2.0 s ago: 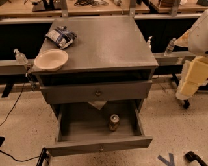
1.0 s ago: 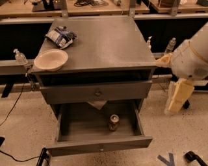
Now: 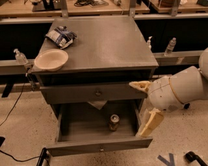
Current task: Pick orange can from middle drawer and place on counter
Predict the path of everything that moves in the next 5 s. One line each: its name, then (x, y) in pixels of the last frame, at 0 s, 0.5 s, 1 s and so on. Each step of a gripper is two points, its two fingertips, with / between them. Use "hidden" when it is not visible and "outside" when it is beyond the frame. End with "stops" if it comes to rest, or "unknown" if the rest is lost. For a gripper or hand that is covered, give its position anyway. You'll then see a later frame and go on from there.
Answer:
robot gripper with yellow fingers: (129, 84)/(139, 137) (127, 89)/(133, 136) (125, 93)/(127, 136) (124, 97)/(124, 136) (126, 101)/(126, 139) (130, 107)/(129, 143) (136, 116)/(133, 148) (134, 115)/(129, 145) (130, 113)/(125, 141) (127, 112)/(121, 139) (125, 111)/(119, 138)

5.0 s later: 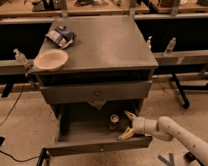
robot gripper with yellow fingers: (125, 111)/(119, 138) (125, 109)/(117, 134) (125, 106)/(115, 132) (122, 108)/(113, 135) (121, 109)/(113, 136) (122, 109)/(113, 136) (123, 108)/(112, 134) (122, 108)/(112, 133) (118, 111)/(110, 131) (117, 111)/(110, 126) (116, 111)/(111, 122)

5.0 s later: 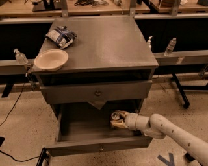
orange can: (115, 120) (115, 117) (115, 113) (115, 110) (114, 110) (119, 99) (123, 86) (122, 74) (118, 63) (117, 55) (119, 51)
robot gripper with yellow fingers: (116, 111)/(111, 122) (115, 107)/(111, 119) (113, 102)/(111, 115) (113, 99)/(113, 112) (112, 99)/(112, 112) (116, 88)/(117, 102) (119, 75)/(123, 89) (119, 62)/(123, 78) (115, 49)/(121, 66) (115, 41)/(119, 57) (117, 37)/(118, 51)

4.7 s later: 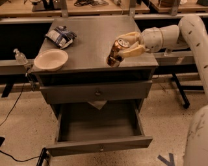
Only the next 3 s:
robot gripper with yellow fingers: (116, 39)/(118, 54) (118, 37)/(119, 50) (119, 37)/(117, 49) (120, 37)/(117, 49) (122, 35)/(118, 56) (124, 31)/(120, 62) (126, 29)/(122, 60)

